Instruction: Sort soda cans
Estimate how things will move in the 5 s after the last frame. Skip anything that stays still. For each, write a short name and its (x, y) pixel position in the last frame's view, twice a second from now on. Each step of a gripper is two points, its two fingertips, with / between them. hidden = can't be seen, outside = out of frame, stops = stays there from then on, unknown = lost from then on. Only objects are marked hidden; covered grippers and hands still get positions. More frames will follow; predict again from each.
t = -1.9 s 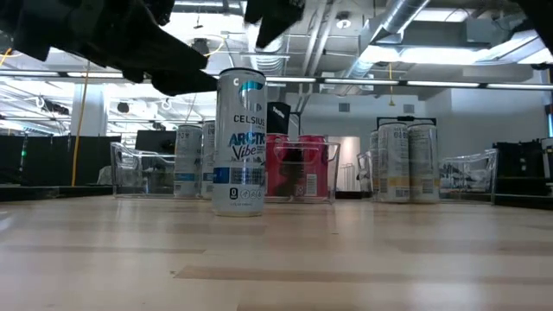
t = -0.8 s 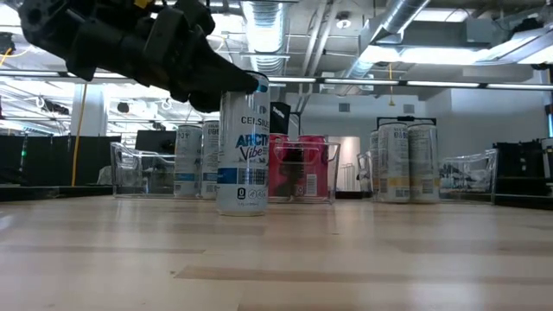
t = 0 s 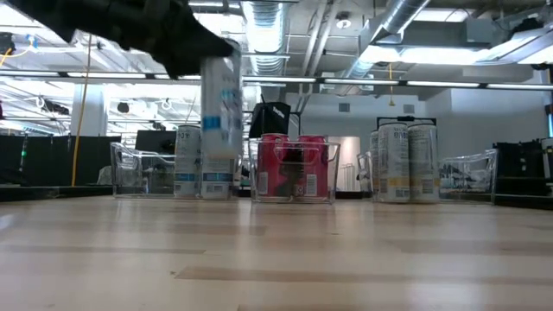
white and blue Celsius can: (221, 98) (184, 68) (181, 95) (183, 122) (188, 144) (188, 150) (186, 159) stops
robot's left gripper: (232, 66)/(235, 53) (189, 42)/(193, 30) (181, 66)/(191, 60) (182, 95)/(194, 91) (190, 116)/(203, 114) (190, 123)/(203, 121) (188, 128)/(200, 127) (179, 96)/(190, 95) (156, 71)/(160, 59) (161, 54)/(159, 48) (160, 42)/(160, 42)
robot's right gripper: outside (390, 4)/(404, 14) (404, 48)/(415, 66) (402, 56)/(412, 74) (406, 73)/(417, 88) (415, 96)/(427, 109) (421, 103)/(433, 115) (406, 68)/(416, 86) (406, 86)/(421, 96) (419, 54)/(420, 56) (436, 49)/(436, 49)

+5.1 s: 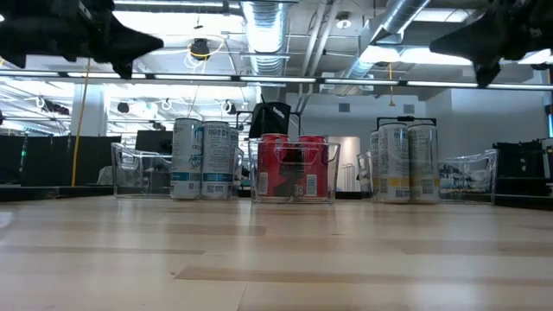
robot's left gripper: (163, 43)/(163, 43) (162, 71)/(162, 71) (143, 62)/(143, 62) (138, 71)/(138, 71) (143, 95)/(143, 95) (137, 78)/(137, 78) (142, 83)/(142, 83) stops
robot's right gripper: (432, 46)/(432, 46) (413, 48)/(413, 48) (425, 45)/(425, 45) (443, 47)/(443, 47) (445, 63)/(445, 63) (448, 63)/(447, 63) (454, 58)/(453, 59) (455, 51)/(454, 52) (457, 66)/(454, 68) (458, 66)/(455, 69) (459, 70)/(456, 72)

